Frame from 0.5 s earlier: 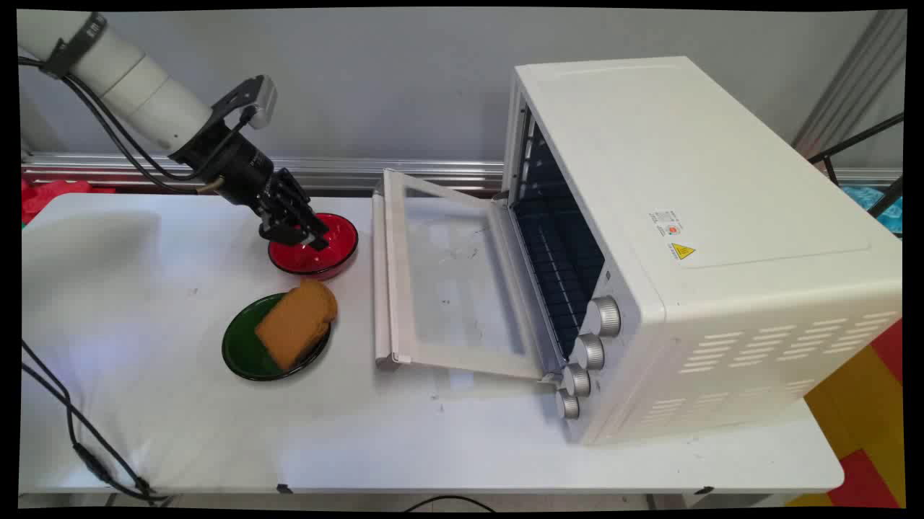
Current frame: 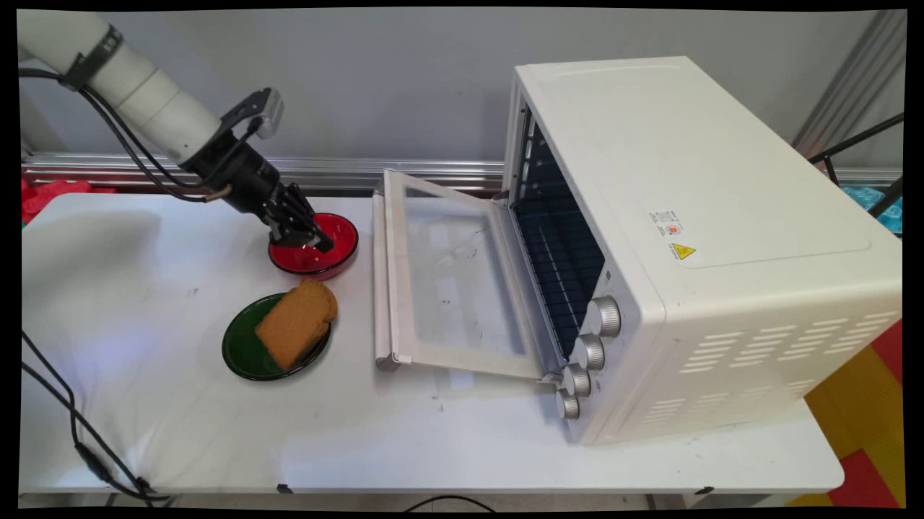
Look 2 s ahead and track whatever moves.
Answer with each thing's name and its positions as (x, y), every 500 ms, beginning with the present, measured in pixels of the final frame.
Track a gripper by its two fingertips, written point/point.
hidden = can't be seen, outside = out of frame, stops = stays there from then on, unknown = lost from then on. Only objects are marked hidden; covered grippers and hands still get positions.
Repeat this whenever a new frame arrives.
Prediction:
black robot gripper: (326, 249)/(331, 244) (345, 262)/(349, 256) (367, 272)/(370, 267) (386, 262)/(389, 257) (406, 252)/(407, 246)

